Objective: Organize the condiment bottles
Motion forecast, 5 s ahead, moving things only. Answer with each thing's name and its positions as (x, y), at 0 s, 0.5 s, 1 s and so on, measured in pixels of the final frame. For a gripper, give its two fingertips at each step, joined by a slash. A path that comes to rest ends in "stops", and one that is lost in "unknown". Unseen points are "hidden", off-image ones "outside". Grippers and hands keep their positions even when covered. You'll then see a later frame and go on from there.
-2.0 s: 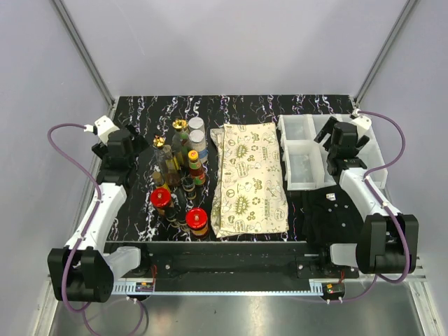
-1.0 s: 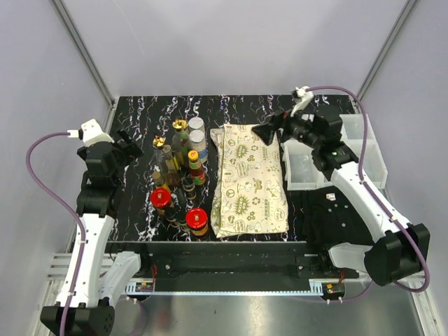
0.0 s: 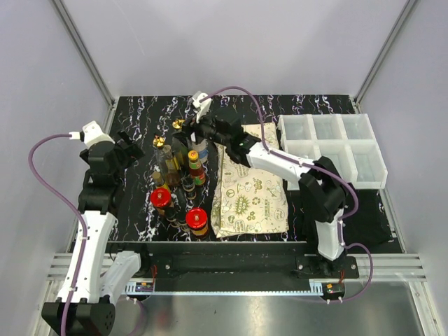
gold-spout glass bottle with dark liquid: (181, 145) (181, 146) (179, 150) (180, 147) (188, 134) (205, 113) (258, 87) (324, 84) (359, 87) (362, 96) (365, 94)
robot's left gripper: (111, 156)/(134, 142) (110, 156)/(134, 142) (110, 156)/(133, 142) (110, 156)/(133, 142) (110, 157)/(133, 143) (110, 158)/(133, 143) (111, 158)/(134, 144) (113, 158)/(136, 144) (115, 159)/(138, 145) (116, 160)/(139, 146) (118, 164)/(140, 151)
robot's right gripper: (173, 135)/(185, 123) (173, 132)/(178, 127) (170, 133)/(174, 128) (173, 131)/(178, 126) (173, 122)/(178, 116) (183, 98)/(190, 92) (254, 64)/(263, 62) (333, 56)/(342, 57) (372, 63)/(381, 65) (375, 77)/(383, 80) (380, 69)/(387, 71)

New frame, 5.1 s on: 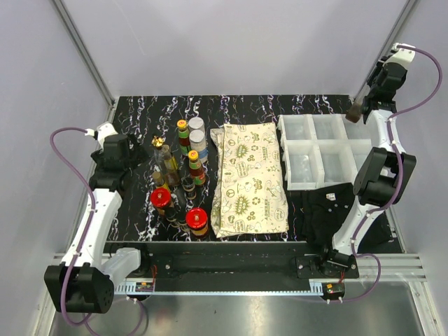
gold-spout glass bottle with dark liquid: (365, 93) (361, 102) (359, 105) stops
robot's left gripper: (117, 165)/(140, 151) (113, 163)/(136, 149) (113, 161)/(135, 146) (112, 159)/(134, 145) (114, 156)/(138, 142) (114, 154)/(138, 142) (115, 172)/(136, 156) (106, 179)/(126, 161) stops
robot's right gripper: (380, 70)/(387, 72) (370, 80)/(377, 82) (367, 82)/(375, 83) (365, 71)/(390, 77) (373, 41)/(402, 48) (258, 90)/(278, 80) (191, 154)/(200, 133) (162, 157)/(170, 141) (152, 154)/(161, 139) (152, 154)/(157, 145) (153, 149)/(158, 142)

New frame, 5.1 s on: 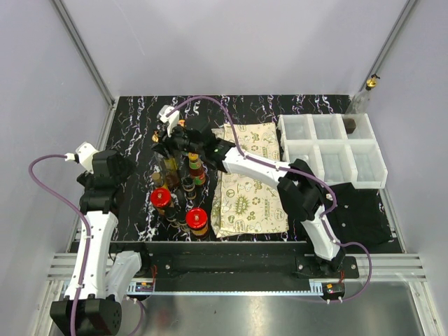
gold-spout glass bottle with amber liquid: (166, 163) (164, 161) (163, 145) (216, 114) (290, 85) (352, 98) (367, 107) (372, 101) (368, 104) (368, 108) (364, 115)
robot's left gripper: (106, 183)/(125, 164) (106, 183)/(125, 164) (106, 183)/(126, 164) (116, 175)/(137, 159) (126, 169)/(147, 156) (128, 169)/(149, 157) (130, 171)/(151, 159) (130, 170)/(151, 158) (128, 165)/(149, 153) stops
robot's right gripper: (153, 149)/(157, 142) (150, 155)/(155, 148) (150, 132)/(157, 124) (173, 105)/(182, 97) (292, 57)/(305, 55) (373, 72)/(384, 76) (385, 89)/(393, 94) (390, 77)/(398, 82) (380, 82)/(388, 85) (376, 88)/(385, 90) (370, 95)/(382, 98)

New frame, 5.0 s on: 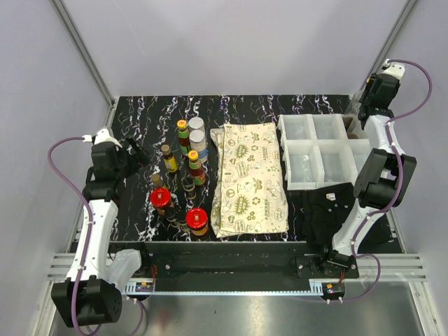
robot's left gripper: (127, 165)/(148, 152) (124, 165)/(145, 152) (122, 163)/(143, 150) (127, 165)/(148, 153) (134, 165)/(155, 155) (135, 166)/(156, 156) (136, 166)/(156, 156) (136, 171)/(156, 160) stops
robot's right gripper: (370, 95)/(382, 98) (363, 95)/(386, 104) (372, 80)/(398, 91) (351, 85)/(377, 95) (272, 117)/(291, 115) (209, 171)/(226, 158) (194, 167)/(207, 156) (188, 166)/(201, 156) (184, 162)/(193, 156) (182, 165)/(193, 157) (183, 161)/(189, 157)

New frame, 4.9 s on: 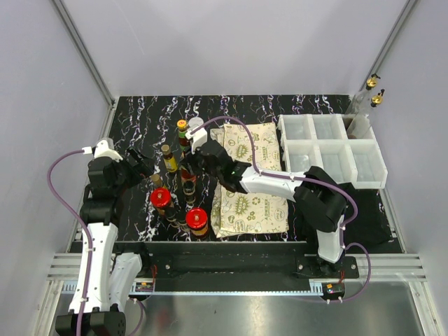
yellow-capped red sauce bottle: (188, 171) (189, 171) (194, 168) (230, 152) (265, 139) (316, 142) (360, 144) (363, 143) hidden hidden hidden
robot's right gripper: (183, 161)/(189, 157) (183, 160)/(190, 156) (187, 156)/(194, 151) (205, 141)/(213, 136) (274, 120)/(283, 120) (359, 117)/(368, 122) (373, 130)/(381, 136) (379, 129)/(386, 135) (389, 120)/(396, 126) (381, 128)/(388, 134) (375, 133)/(382, 138)

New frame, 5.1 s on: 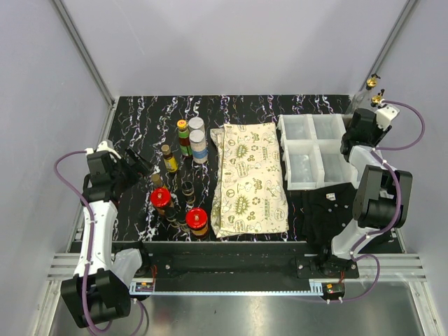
robot's right gripper: (375, 133)/(382, 138) (370, 125)/(388, 139) (377, 107)/(399, 125) (305, 109)/(329, 114) (227, 162)/(244, 149) (194, 174)/(209, 160) (170, 134)/(189, 120) (171, 134)/(187, 122) (173, 131)/(185, 123) (177, 129)/(184, 125) (180, 129)/(187, 125)

